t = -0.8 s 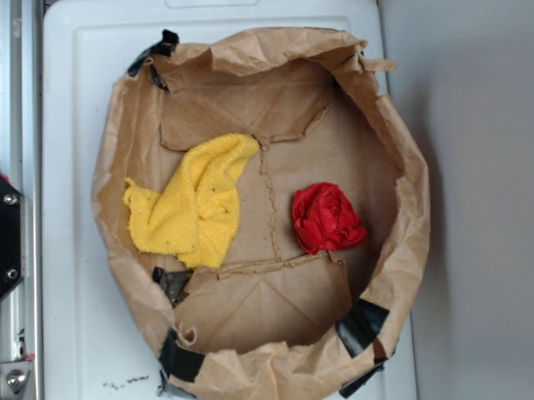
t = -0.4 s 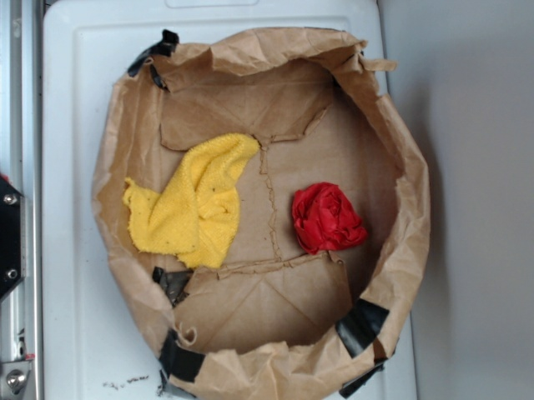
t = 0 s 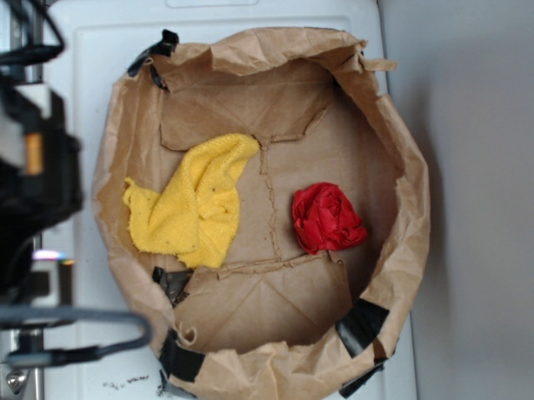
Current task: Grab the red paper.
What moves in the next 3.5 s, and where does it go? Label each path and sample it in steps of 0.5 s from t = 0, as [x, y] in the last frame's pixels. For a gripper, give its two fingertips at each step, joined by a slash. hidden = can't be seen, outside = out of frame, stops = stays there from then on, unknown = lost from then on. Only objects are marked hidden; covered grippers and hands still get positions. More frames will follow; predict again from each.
crumpled red paper: [327, 218] [327, 218] [327, 218] [327, 218] [327, 218] [332, 218] [327, 217] [320, 196]
black robot gripper: [40, 267]/[40, 142] [186, 246]/[191, 149] [222, 243]/[228, 151] [260, 241]/[264, 160] [303, 247]/[309, 179] [335, 248]/[340, 194] [333, 239]/[340, 197] [330, 216]/[336, 176]

